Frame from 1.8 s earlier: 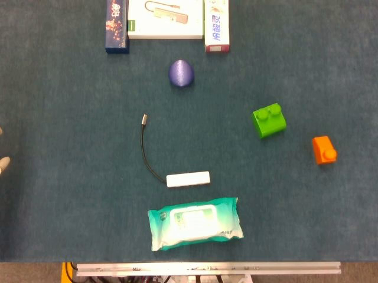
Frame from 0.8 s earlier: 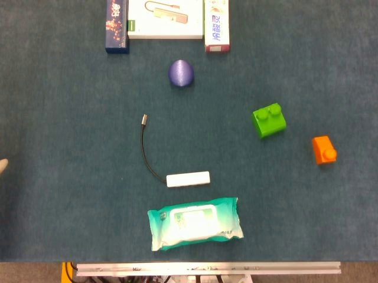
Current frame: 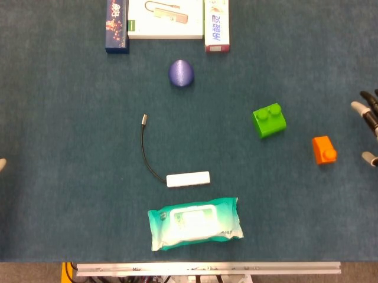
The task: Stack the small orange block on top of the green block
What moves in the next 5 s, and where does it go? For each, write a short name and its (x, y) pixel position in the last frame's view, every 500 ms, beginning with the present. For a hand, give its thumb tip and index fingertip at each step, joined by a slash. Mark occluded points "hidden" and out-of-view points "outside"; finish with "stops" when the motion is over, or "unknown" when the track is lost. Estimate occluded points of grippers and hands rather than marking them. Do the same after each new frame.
small orange block: (324, 150) (324, 150) (324, 150) (323, 151) (318, 154) (317, 154) (317, 154) (317, 154) (317, 155) (318, 156) (318, 146)
right robot hand: (364, 155)/(353, 104) (354, 157)/(338, 109) (345, 157)/(327, 110) (336, 159)/(315, 114) (325, 163)/(303, 119) (328, 165)/(306, 123) (329, 163)/(308, 128) (329, 162)/(310, 134) (326, 162)/(311, 141) (325, 162)/(312, 145) (327, 152)/(316, 134)

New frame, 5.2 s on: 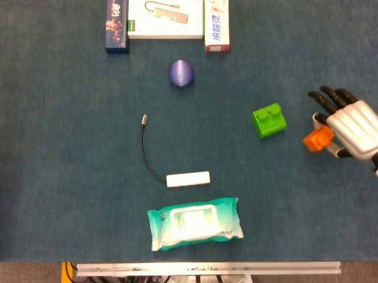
small orange block: (319, 138) (310, 112) (296, 102) (285, 102) (278, 104) (273, 107) (271, 108) (270, 109) stops
right robot hand: (329, 145)/(318, 126) (320, 119)/(309, 100) (305, 109)/(295, 90) (292, 109)/(283, 91) (286, 110)/(277, 93) (281, 112)/(272, 96) (279, 113)/(270, 97) (278, 114)/(268, 98) stops

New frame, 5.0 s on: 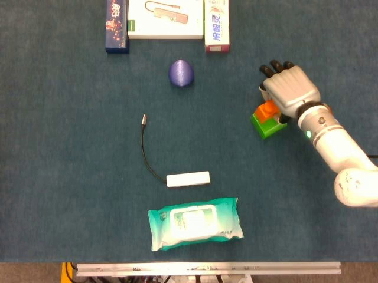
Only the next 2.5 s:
right robot hand: (276, 116)/(268, 100) (276, 117)/(267, 101) (277, 119)/(267, 102) (277, 120)/(268, 104) (283, 119)/(264, 87) (308, 117)/(288, 68)

